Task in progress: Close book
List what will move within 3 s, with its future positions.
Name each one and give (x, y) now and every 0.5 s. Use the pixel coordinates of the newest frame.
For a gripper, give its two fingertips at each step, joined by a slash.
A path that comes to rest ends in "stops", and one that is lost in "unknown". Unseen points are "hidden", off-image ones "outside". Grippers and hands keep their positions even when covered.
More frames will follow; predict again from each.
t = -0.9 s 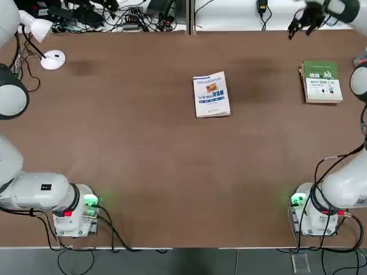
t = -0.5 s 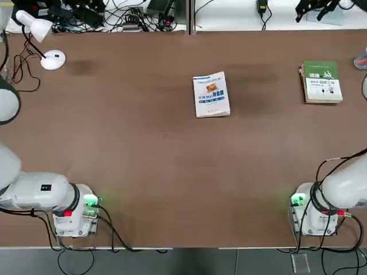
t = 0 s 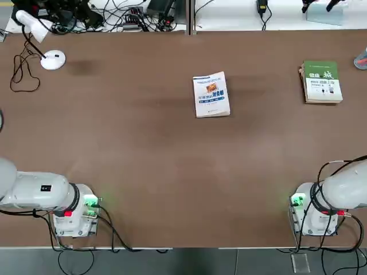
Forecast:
left gripper: (63, 26)/(88, 30) (48, 29)/(74, 33) (32, 32)/(59, 36) (28, 33)/(54, 37) (32, 34)/(58, 37) (30, 33)/(57, 36) (32, 30)/(57, 33)
right gripper: (303, 13)/(328, 11) (318, 11)/(344, 9) (330, 13)/(358, 11) (334, 16)/(363, 14) (331, 18)/(360, 17) (328, 19)/(355, 18) (327, 18)/(354, 18)

